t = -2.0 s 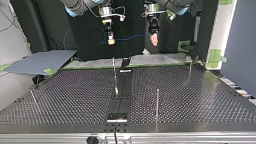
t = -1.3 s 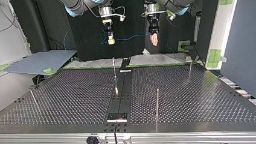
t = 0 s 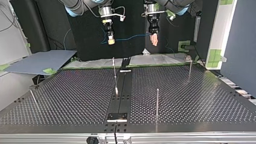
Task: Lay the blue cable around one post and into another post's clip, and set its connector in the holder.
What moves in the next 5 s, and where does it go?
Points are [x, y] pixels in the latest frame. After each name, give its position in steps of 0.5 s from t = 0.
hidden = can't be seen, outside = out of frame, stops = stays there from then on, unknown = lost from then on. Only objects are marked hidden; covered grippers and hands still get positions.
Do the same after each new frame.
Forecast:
blue cable: [140, 35] [140, 35] [140, 35] [140, 35] [139, 35] [139, 32] [139, 30] [141, 30] [141, 34] [140, 44] [139, 53]
robot's left gripper: [154, 39] [154, 39] [154, 39] [154, 39] [154, 38] [154, 33] [157, 24] [154, 28] [157, 36] [162, 47] [169, 57]
robot's right gripper: [111, 42] [111, 42] [111, 42] [111, 42] [111, 40] [111, 40] [111, 40] [115, 39] [117, 43] [112, 50] [111, 57]

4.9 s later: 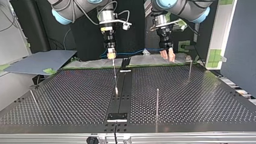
blue cable: [139, 51] [140, 60] [143, 70] [146, 79] [147, 87] [148, 96] [147, 101] [146, 101] [145, 101] stops
robot's left gripper: [168, 55] [176, 65] [179, 76] [180, 87] [182, 97] [182, 104] [178, 109] [177, 106] [170, 102] [169, 100] [168, 100]
robot's right gripper: [112, 55] [110, 64] [108, 72] [105, 80] [101, 89] [102, 96] [97, 109] [97, 111] [99, 101] [93, 97] [92, 90]

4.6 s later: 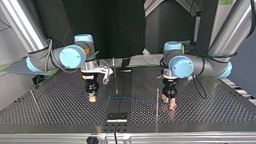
blue cable: [143, 101] [142, 100] [139, 97] [136, 91] [134, 87] [134, 83] [135, 82] [134, 82] stops
robot's right gripper: [94, 96] [92, 89] [92, 76] [90, 62] [91, 49] [92, 37] [91, 33] [86, 42] [81, 50] [82, 55] [77, 57]

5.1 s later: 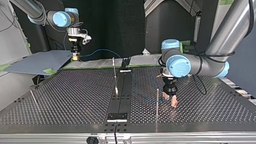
robot's left gripper: [170, 97] [170, 97] [170, 97] [169, 96] [164, 92] [165, 92] [169, 89] [180, 88] [195, 92] [194, 98] [185, 104]
robot's right gripper: [77, 57] [81, 53] [88, 50] [89, 50] stops

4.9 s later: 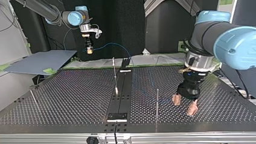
robot's left gripper: [184, 102] [184, 103] [175, 96] [175, 96] [175, 96] [175, 96] [175, 96] [175, 96] [176, 96] [176, 87] [162, 77]

